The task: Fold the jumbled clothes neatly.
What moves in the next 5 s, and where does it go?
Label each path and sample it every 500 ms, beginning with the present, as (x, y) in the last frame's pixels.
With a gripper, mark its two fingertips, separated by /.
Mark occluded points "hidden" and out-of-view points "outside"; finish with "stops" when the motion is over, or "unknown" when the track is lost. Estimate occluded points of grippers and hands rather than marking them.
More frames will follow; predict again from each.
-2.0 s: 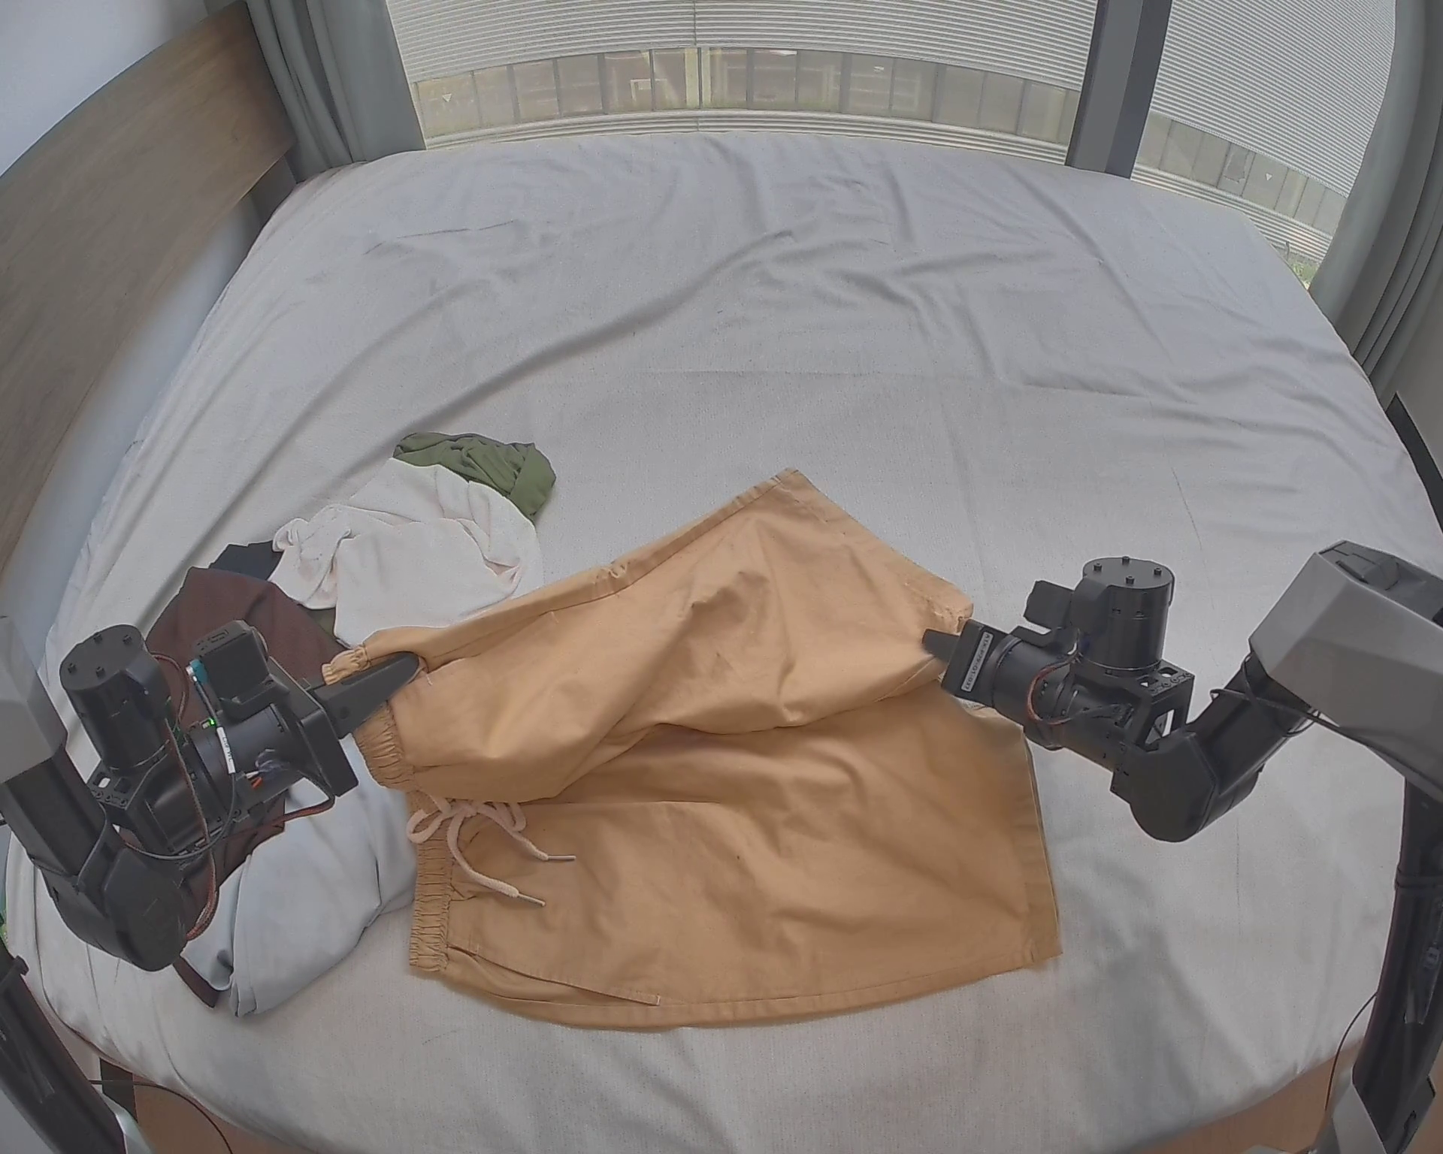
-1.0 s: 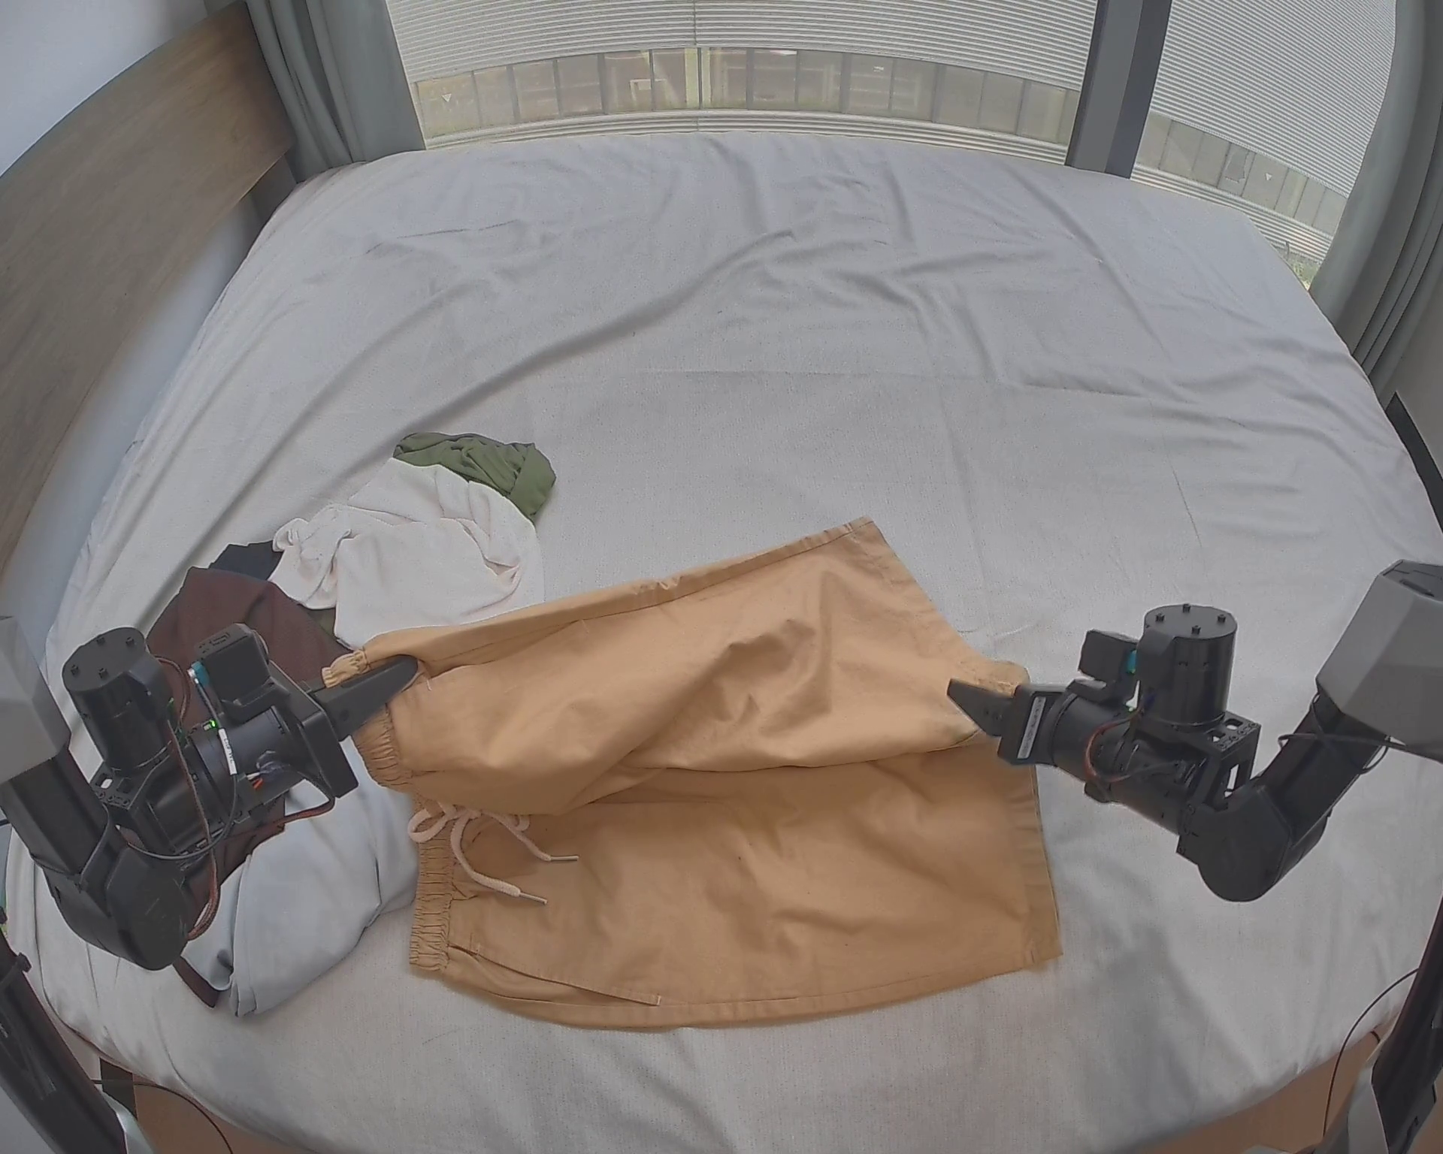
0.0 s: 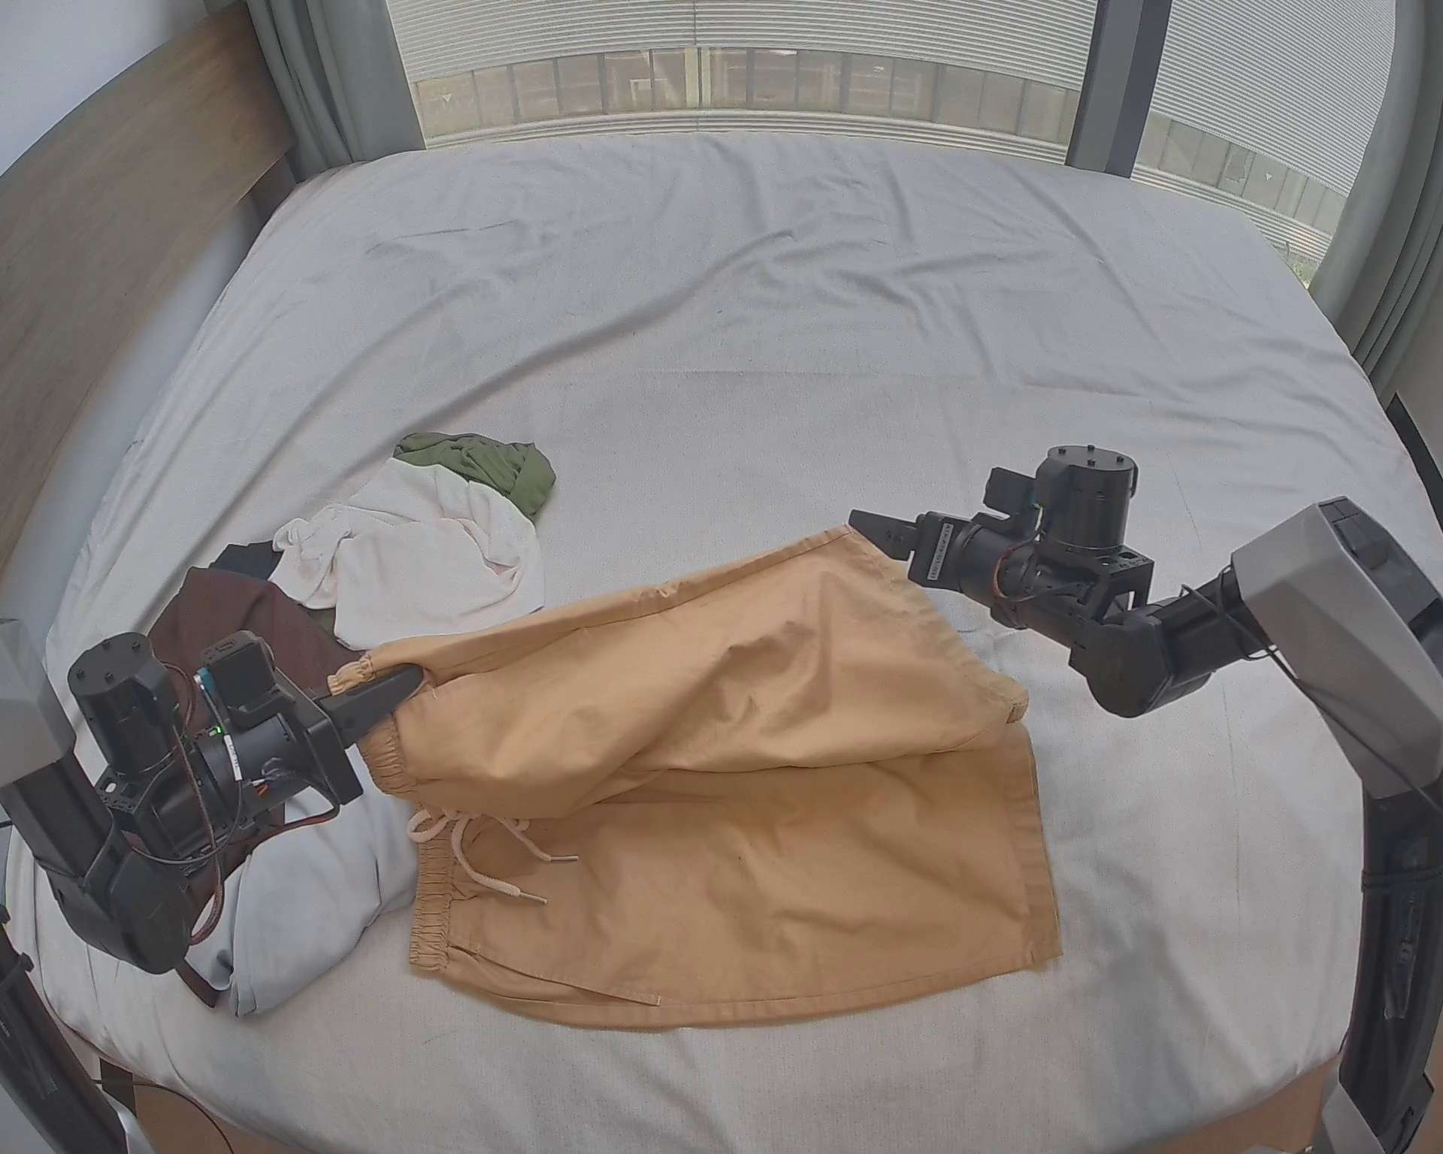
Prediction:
tan drawstring shorts: (726, 796) (726, 796) (726, 796) (728, 780) (728, 738) (726, 693) (728, 683) (726, 679) (726, 688) (726, 711) (726, 735)
robot's left gripper: (412, 668)/(415, 670) (413, 672)/(417, 675) (416, 676)/(419, 679) (415, 668)/(419, 670) (417, 614)/(421, 616) (408, 530)/(412, 532) (410, 520)/(414, 521) (409, 498)/(413, 499) (414, 512)/(418, 512) (364, 510)/(435, 502) (356, 552)/(424, 546)
robot's right gripper: (858, 510)/(939, 525) (812, 534)/(892, 545) (815, 532)/(864, 537) (866, 501)/(871, 501) (958, 410)/(962, 412) (1029, 345)/(1033, 347) (1039, 339)/(1043, 341) (1018, 347)/(1022, 348) (979, 351)/(984, 353) (922, 342)/(980, 361) (925, 401)/(1005, 424)

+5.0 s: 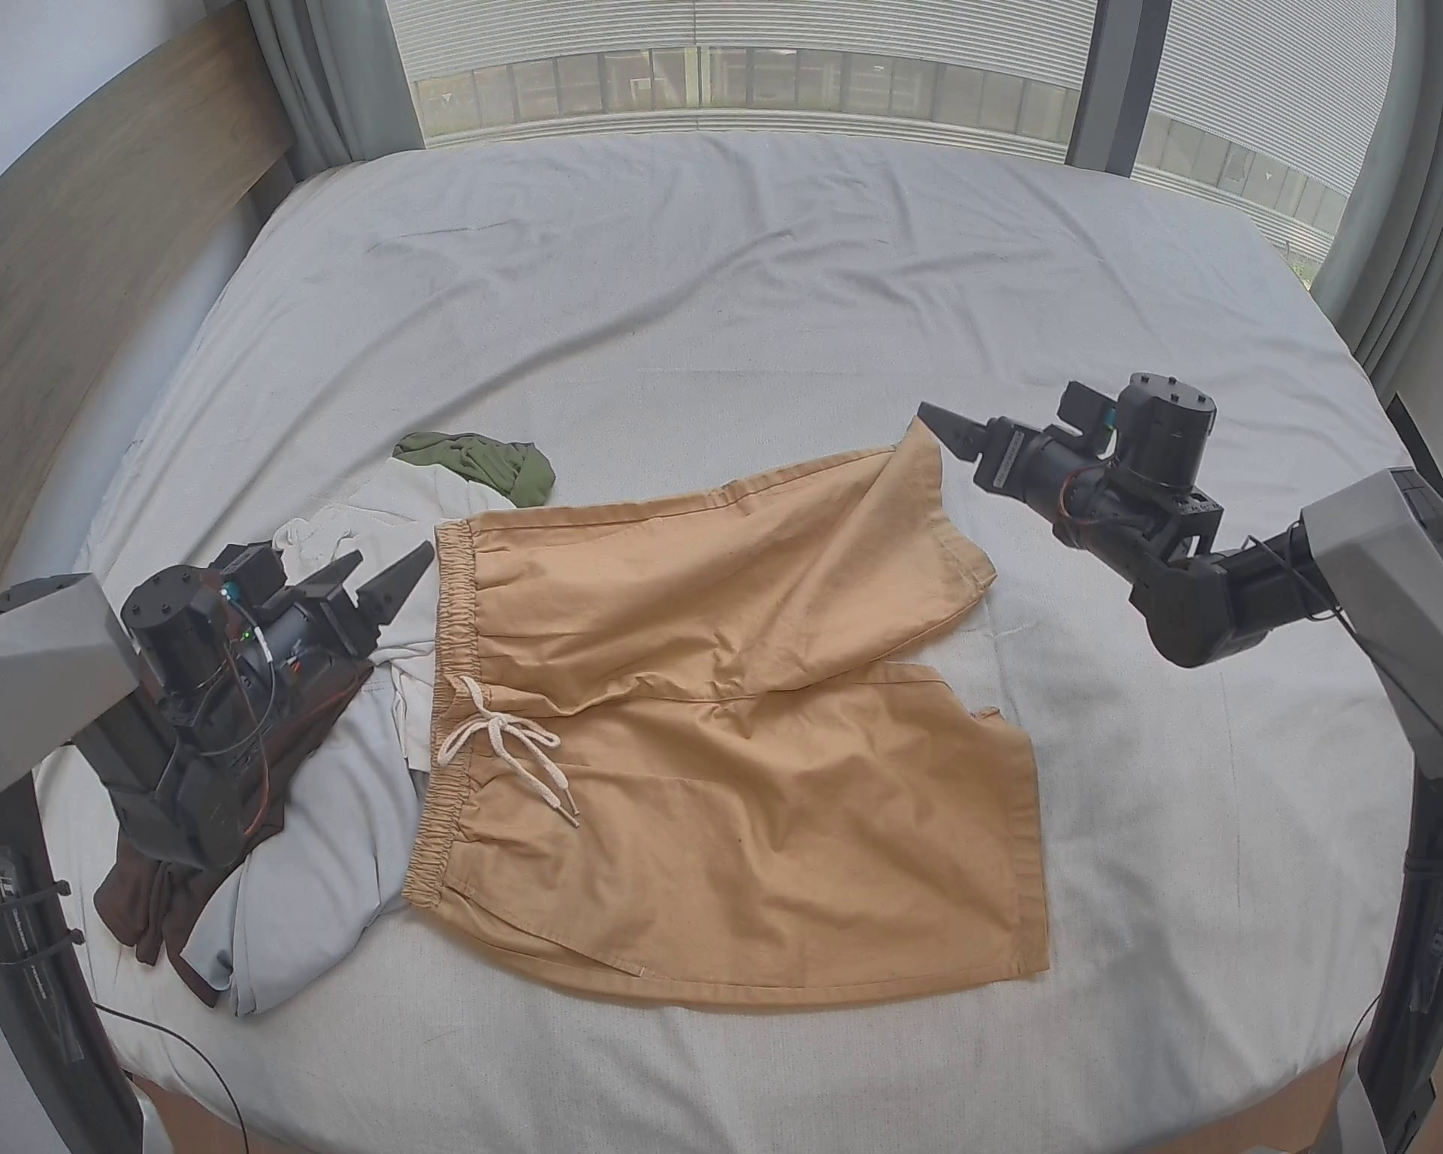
robot's left gripper: (356, 552)/(424, 546) (360, 687)/(414, 716) (363, 701)/(419, 737) (368, 709)/(425, 747) (372, 716)/(429, 755) (370, 715)/(428, 753) (373, 722)/(433, 763) (374, 725)/(433, 766) (375, 728)/(434, 768) (375, 730)/(434, 770) (379, 752)/(437, 791)
robot's right gripper: (925, 401)/(1005, 424) (990, 549)/(1070, 569) (968, 537)/(1036, 579) (945, 567)/(1007, 605) (968, 601)/(972, 603) (997, 624)/(1001, 626) (982, 607)/(1009, 620) (940, 574)/(1010, 608) (975, 603)/(979, 605) (1000, 629)/(1005, 631) (972, 609)/(1044, 630)

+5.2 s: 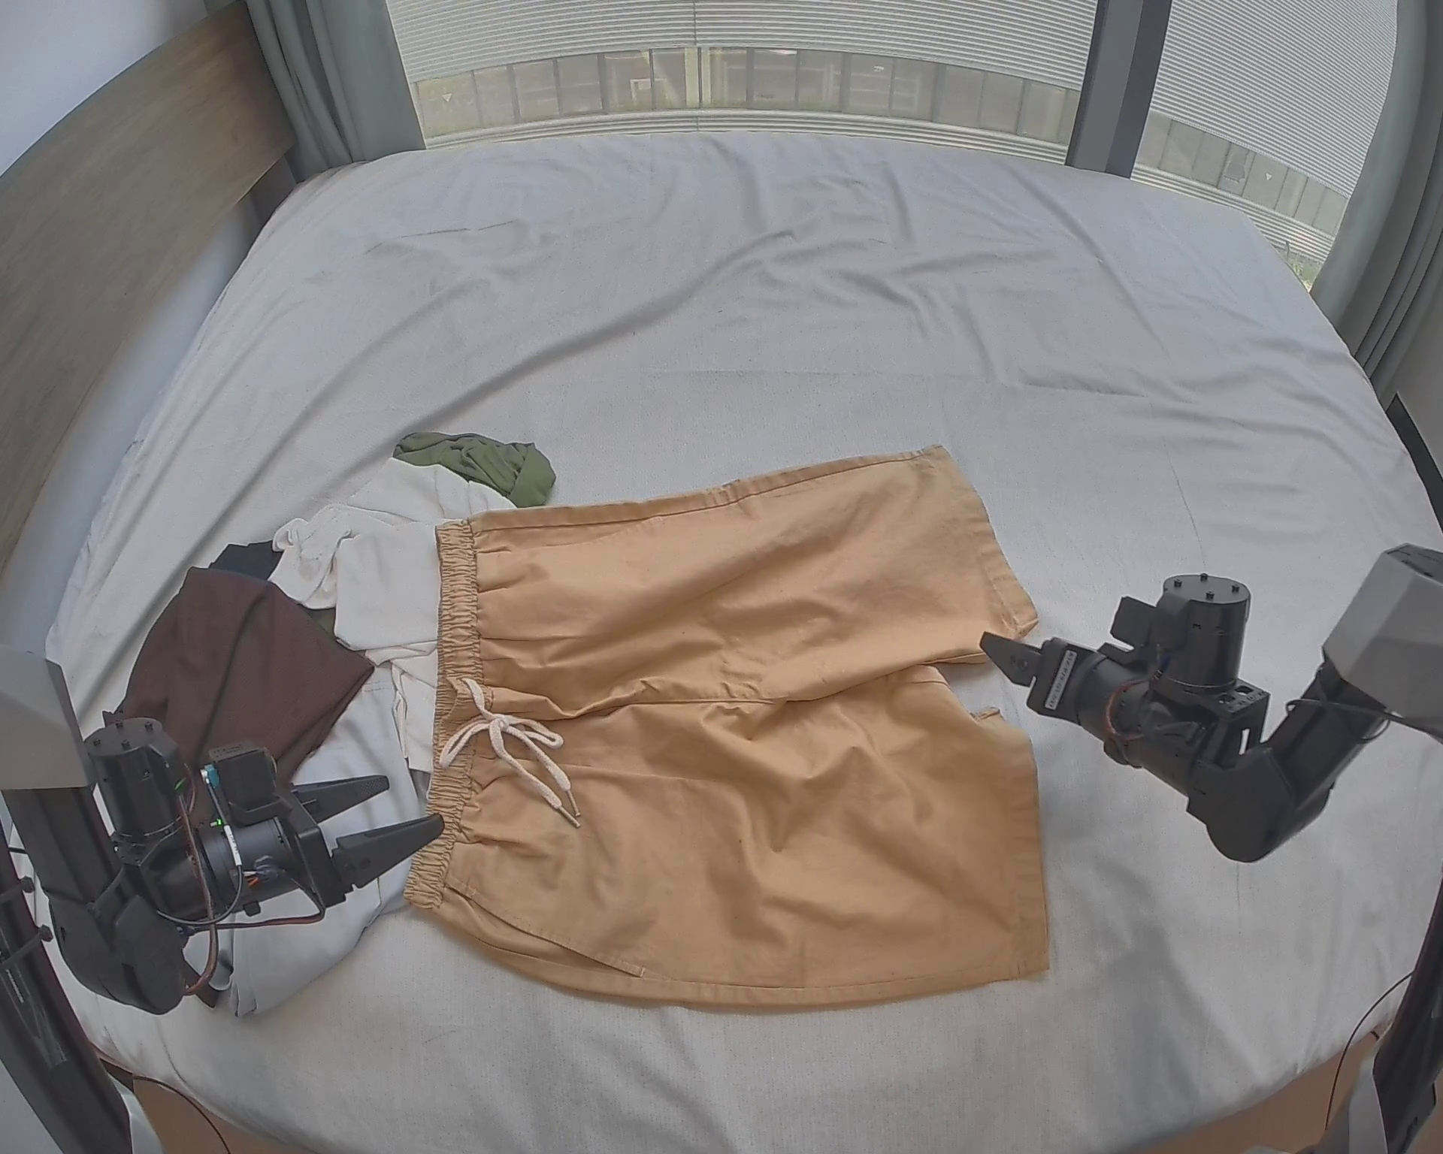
robot's left gripper: (383, 779)/(435, 819) (391, 812)/(442, 858) (392, 814)/(443, 859) (392, 813)/(443, 858) (392, 814)/(443, 858) (392, 810)/(443, 854) (392, 809)/(443, 854) (392, 810)/(444, 854) (395, 815)/(445, 859) (398, 826)/(448, 869) (401, 860)/(452, 904)
robot's right gripper: (988, 631)/(1069, 654) (984, 704)/(1055, 735) (952, 681)/(1001, 727) (942, 705)/(989, 750) (916, 724)/(966, 764) (944, 672)/(986, 711) (974, 658)/(1015, 699) (992, 681)/(1001, 689) (1024, 679)/(1026, 680) (1029, 671)/(1034, 675) (1057, 594)/(1102, 633)

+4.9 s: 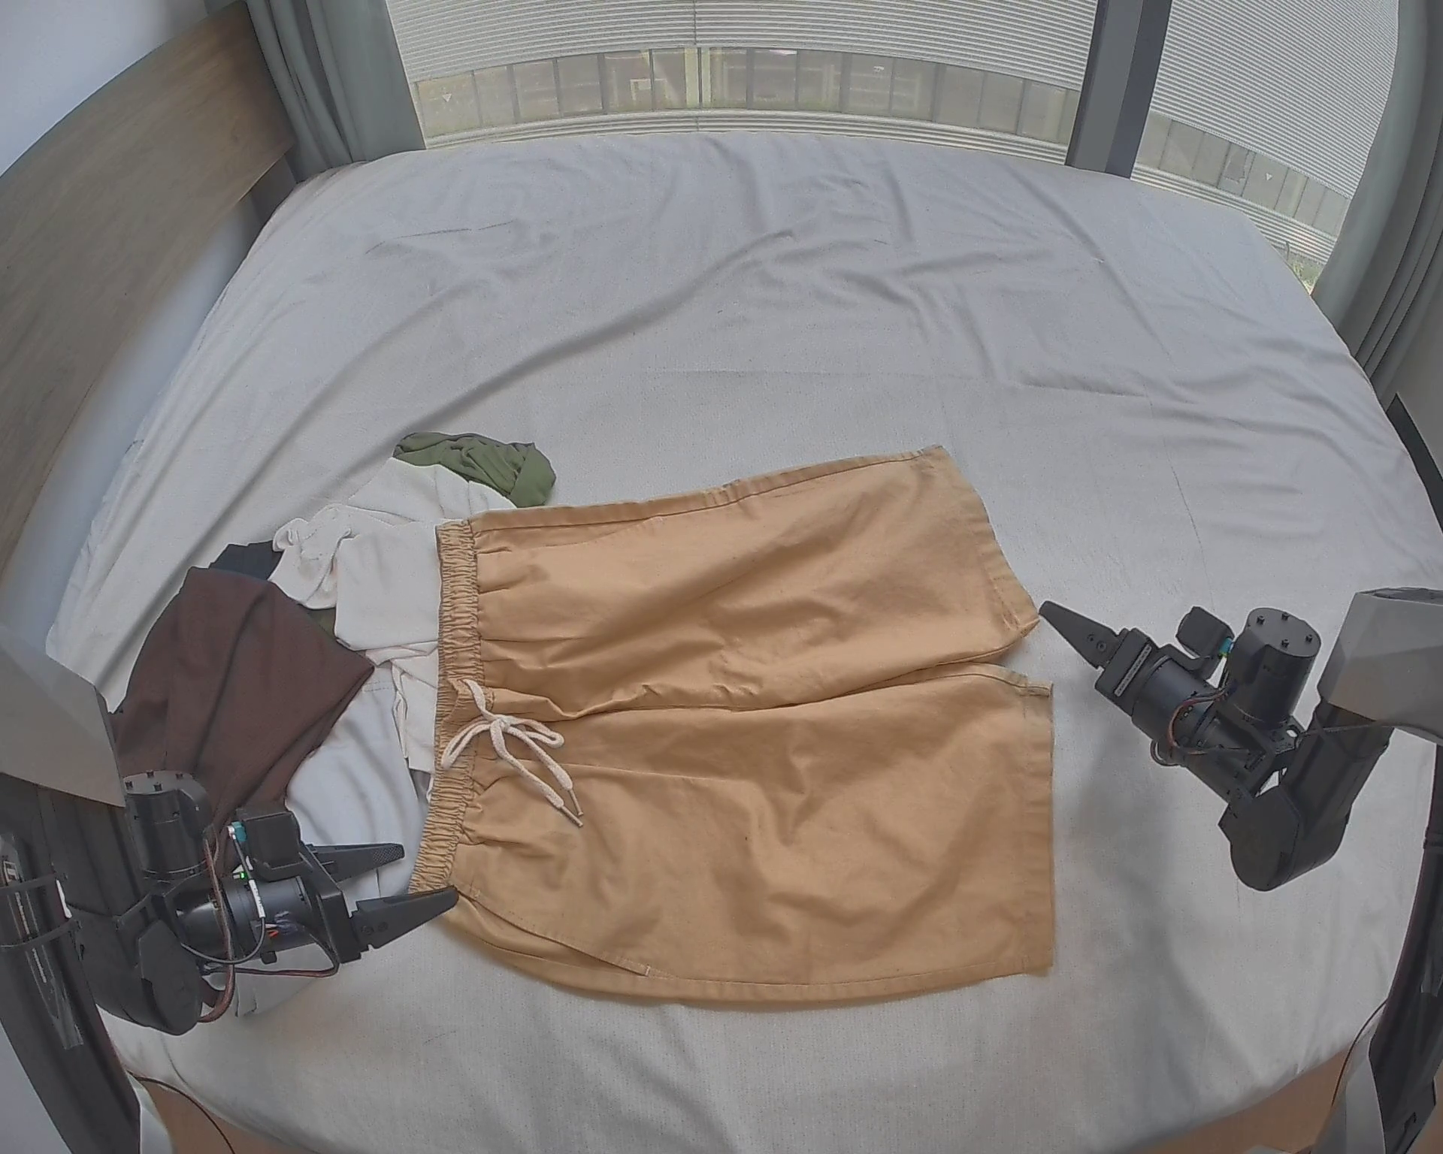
tan drawstring shorts: (742, 730) (742, 730) (742, 730) (742, 730) (742, 730) (742, 730) (742, 730) (742, 731) (742, 734) (741, 748) (740, 769)
robot's left gripper: (399, 849)/(451, 893) (407, 883)/(458, 923) (417, 881)/(466, 919) (437, 892)/(443, 896) (440, 896)/(444, 899) (441, 897)/(445, 900) (442, 898)/(446, 901) (441, 899)/(445, 902) (441, 911)/(445, 914) (445, 927)/(449, 930) (429, 966)/(431, 969)
robot's right gripper: (1048, 604)/(1094, 643) (1053, 581)/(1098, 621) (1053, 579)/(1098, 619) (1044, 610)/(1095, 641) (999, 788)/(1067, 784) (991, 942)/(1065, 925) (982, 950)/(1056, 933) (1019, 937)/(1023, 936) (1019, 944)/(1023, 943) (1022, 962)/(1025, 961) (1032, 997)/(1036, 996)

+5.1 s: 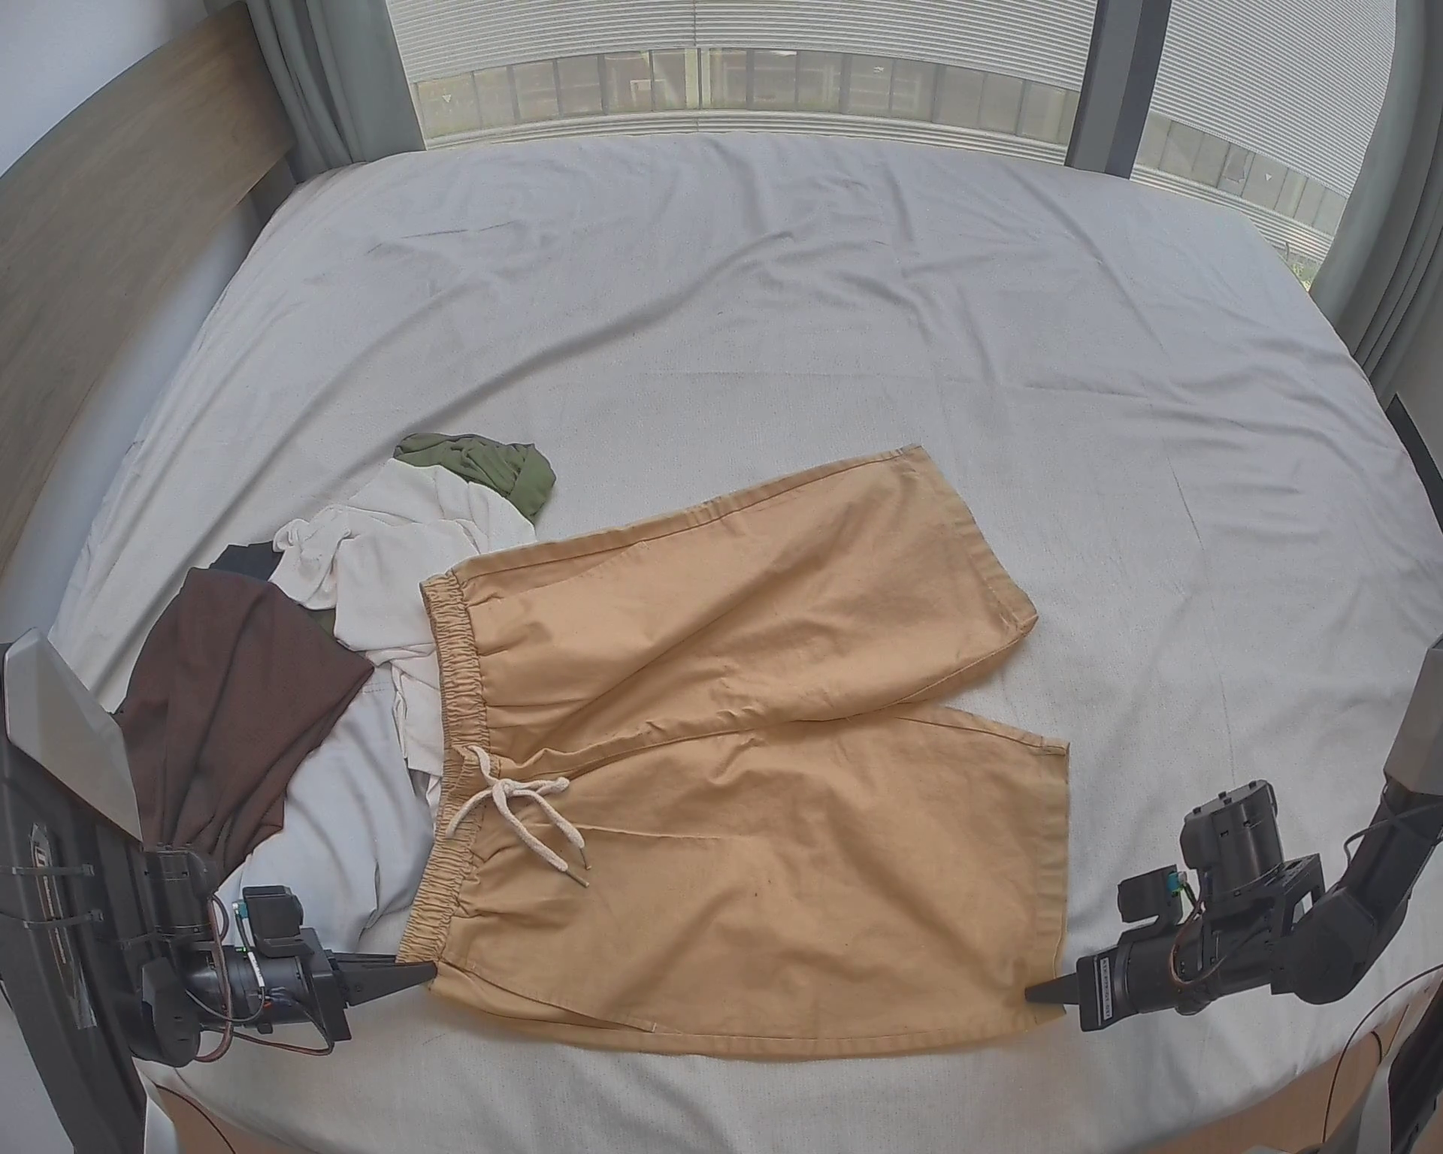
tan drawstring shorts: (740, 773) (731, 754) (722, 732) (715, 698) (728, 669) (745, 650) (756, 633) (759, 621) (757, 615) stops
robot's left gripper: (428, 966)/(431, 969) (419, 939)/(421, 944) (412, 881)/(414, 886) (398, 815)/(400, 819) (398, 774)/(401, 778) (412, 718)/(417, 720) (420, 671)/(425, 673) (412, 661)/(417, 662) (411, 654)/(416, 654) (407, 630)/(412, 629) (416, 621)/(421, 620)
robot's right gripper: (1030, 988)/(1033, 987) (1028, 927)/(1032, 925) (1051, 802)/(1054, 802) (1057, 751)/(1060, 750) (1065, 696)/(1068, 696) (1066, 659)/(1068, 659) (1078, 562)/(1081, 563) (1070, 502)/(1072, 503) (1044, 454)/(1046, 455) (1011, 415)/(1013, 416) (990, 410)/(992, 411)

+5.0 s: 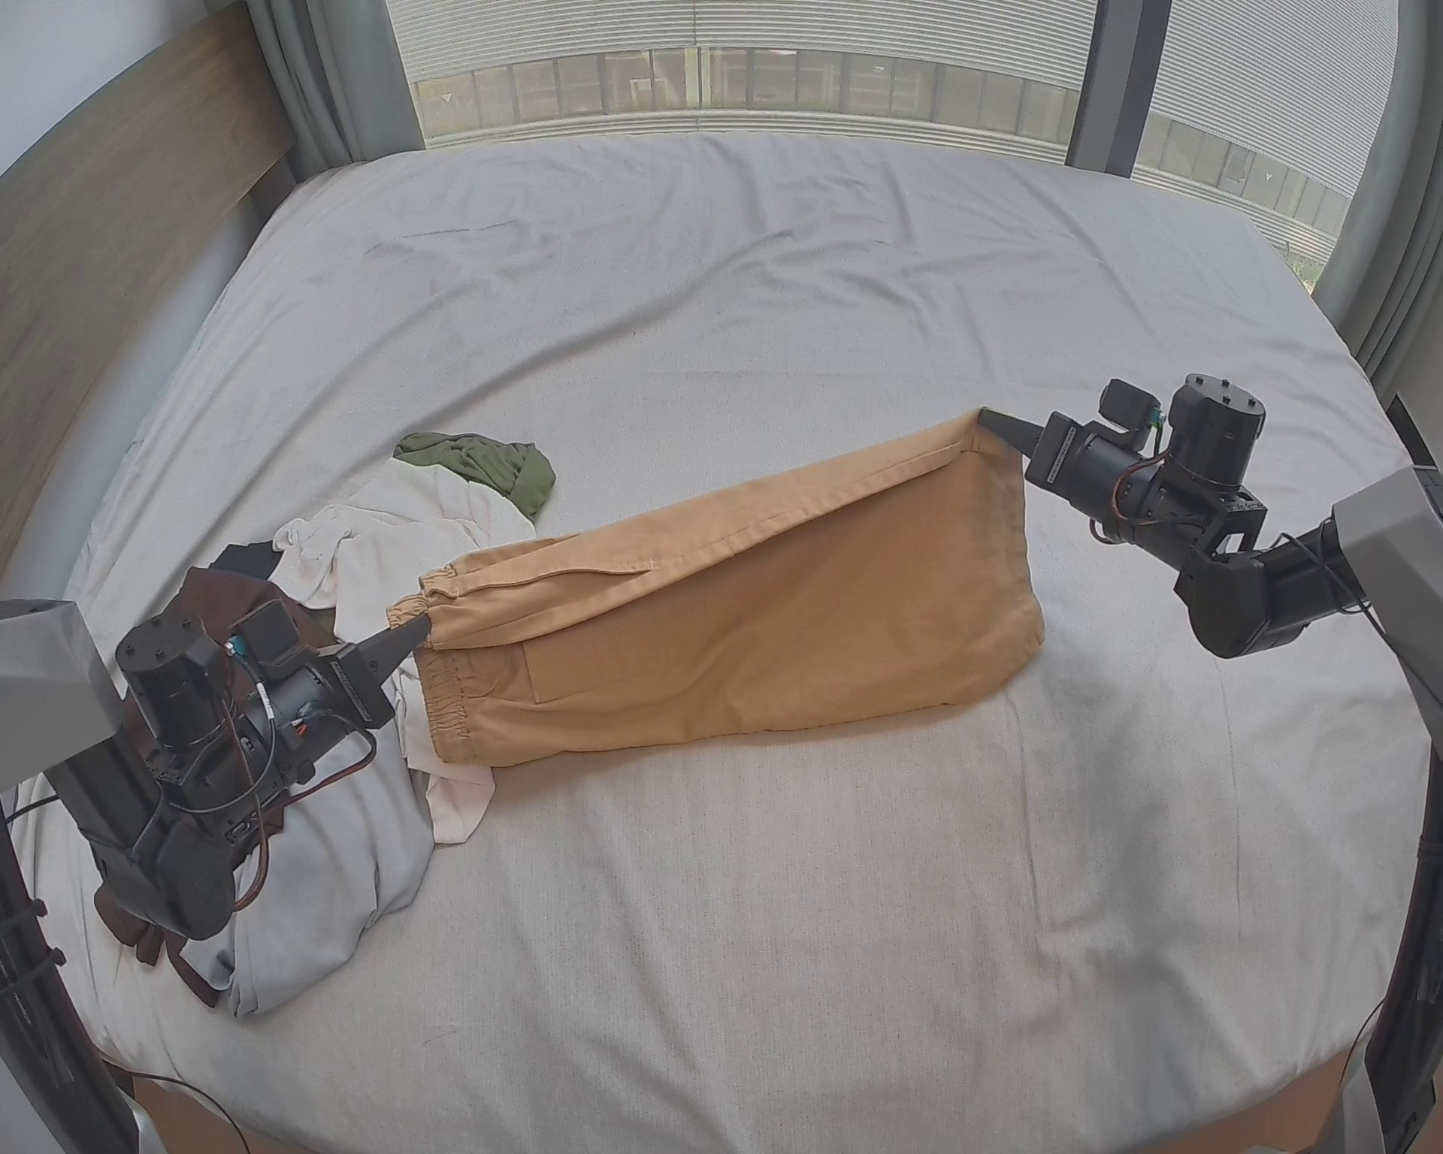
robot's left gripper: (416, 621)/(421, 620) (417, 621)/(424, 619) (371, 606)/(435, 588) (372, 600)/(437, 582) (388, 611)/(453, 603) (391, 621)/(456, 615) stops
robot's right gripper: (990, 410)/(992, 411) (981, 419)/(984, 420) (957, 358)/(1018, 386) (974, 486)/(1036, 510) (973, 569)/(1036, 580) (986, 629)/(1049, 641) (967, 671)/(1031, 682) (923, 684)/(991, 692) (880, 648)/(950, 656) (859, 620)/(933, 631) (859, 627)/(927, 636)

